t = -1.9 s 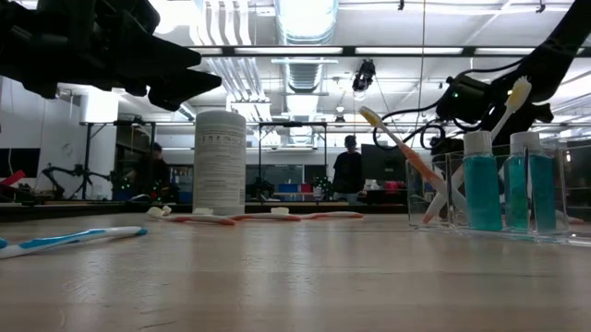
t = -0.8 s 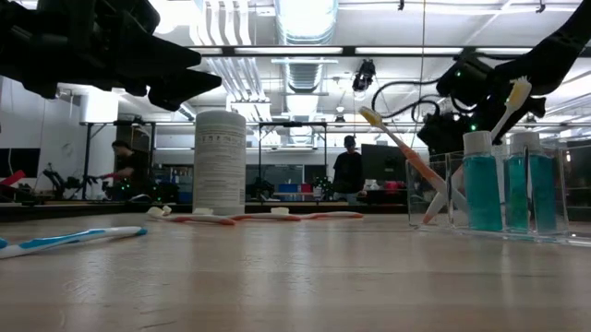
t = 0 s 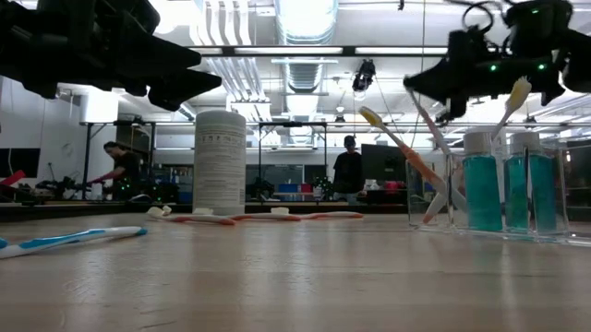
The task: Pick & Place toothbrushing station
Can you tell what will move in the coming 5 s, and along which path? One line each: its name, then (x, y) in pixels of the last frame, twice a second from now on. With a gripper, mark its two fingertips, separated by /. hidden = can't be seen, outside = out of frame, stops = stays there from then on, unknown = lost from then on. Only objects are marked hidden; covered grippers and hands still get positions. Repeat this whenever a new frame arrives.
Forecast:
orange and white toothbrush: (434, 129) (437, 82) (430, 66) (424, 80) (419, 97) (418, 130) (421, 152) (422, 159) stops
robot's right gripper: (403, 82)/(404, 84) (418, 31)/(416, 34) (409, 13)/(406, 16) (397, 25)/(394, 29) (387, 47)/(385, 51) (380, 79)/(378, 82) (379, 105)/(376, 108) (380, 110)/(375, 116) (381, 103)/(372, 114) (379, 79)/(372, 92) (372, 75)/(368, 88)

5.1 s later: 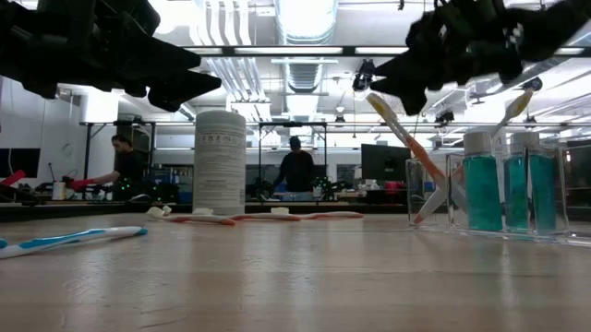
robot's right gripper: (374, 72)/(370, 85) (377, 52)/(375, 63) (357, 54)/(352, 66) (354, 78)/(348, 88) (353, 117)/(348, 122) (356, 122)/(352, 129) (353, 116)/(349, 123) (345, 144)/(343, 151) (348, 171)/(345, 178) (352, 185)/(349, 190) (360, 197)/(357, 201)

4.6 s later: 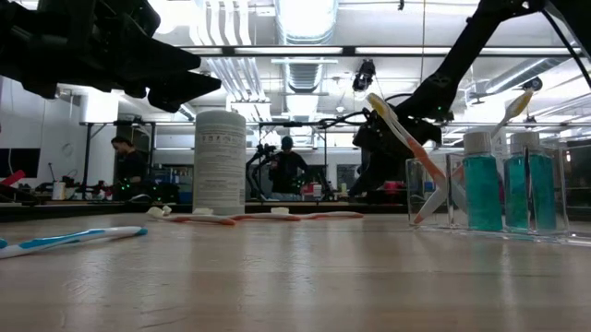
orange and white toothbrush: (317, 214) (316, 214) (316, 214) (316, 214) (317, 215) (317, 214) (318, 212) (321, 211) (332, 212) (347, 213) (362, 215)
robot's right gripper: (352, 189)/(349, 193) (360, 199)/(357, 203) (355, 201)/(354, 206) (358, 210)/(357, 215) (362, 207)/(359, 212) (361, 213)/(359, 215) (362, 213)/(361, 213) (363, 207)/(363, 207) (381, 206)/(381, 206) (401, 196)/(401, 196) (442, 206)/(442, 206)

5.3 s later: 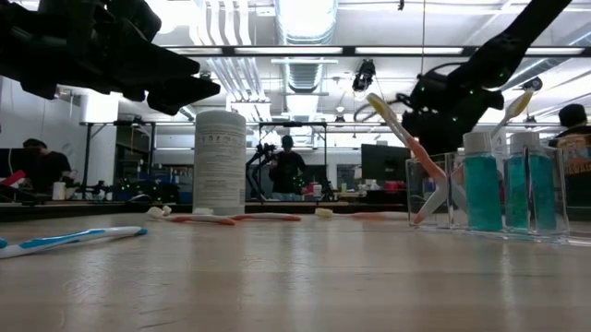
orange and white toothbrush: (364, 215) (364, 215) (365, 215) (366, 214) (373, 214) (387, 215) (423, 215) (453, 216) (458, 216) stops
robot's right gripper: (407, 184)/(407, 184) (404, 199)/(404, 202) (400, 215)/(401, 219) (404, 219)/(404, 220) (419, 224)/(419, 225) (439, 224)/(439, 225) (469, 223)/(470, 224) (488, 225)/(490, 226) (491, 223)/(493, 224) (485, 217)/(491, 220) (465, 194)/(474, 199)

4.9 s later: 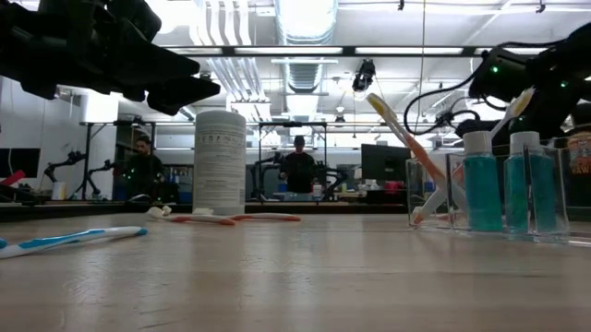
orange and white toothbrush: (458, 216) (458, 216) (458, 216) (458, 216) (459, 216) (460, 216) (461, 216) (462, 216) (460, 211) (445, 191) (423, 148)
robot's right gripper: (474, 202)/(482, 208) (438, 169)/(446, 172) (418, 180)/(429, 186) (415, 196)/(425, 201) (414, 210)/(425, 215) (412, 211)/(419, 214) (416, 214)/(420, 215) (418, 214)/(418, 214) (417, 212)/(417, 212) (408, 184)/(408, 184) (392, 107)/(392, 107)

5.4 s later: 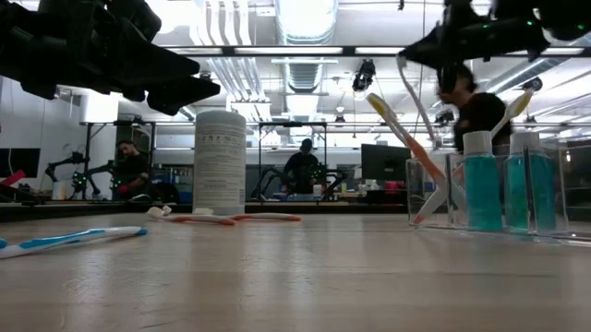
orange and white toothbrush: (423, 160) (423, 160) (423, 160) (423, 160) (423, 160) (430, 159) (439, 159) (444, 159) stops
orange and white toothbrush: (416, 102) (430, 85) (436, 87) (436, 101) (438, 126) (442, 140) (446, 151) (448, 157) stops
yellow-headed orange toothbrush: (423, 157) (423, 157) (423, 157) (423, 157) (423, 157) (430, 156) (438, 155) (443, 155) stops
yellow-headed orange toothbrush: (474, 157) (474, 157) (474, 157) (474, 157) (474, 157) (482, 156) (492, 156) (498, 156) stops
clear organizer with mouthwash bottles: (488, 192) (488, 192) (488, 192) (488, 192) (488, 192) (496, 192) (507, 192) (513, 192) stops
robot's right gripper: (399, 55)/(399, 55) (417, 28)/(417, 28) (420, 26)/(420, 26) (412, 35)/(412, 36) (405, 62)/(405, 62) (405, 93)/(405, 93) (406, 96)/(405, 99) (403, 65)/(397, 75) (387, 46)/(384, 51) (432, 2)/(429, 8) (465, 37)/(462, 42)

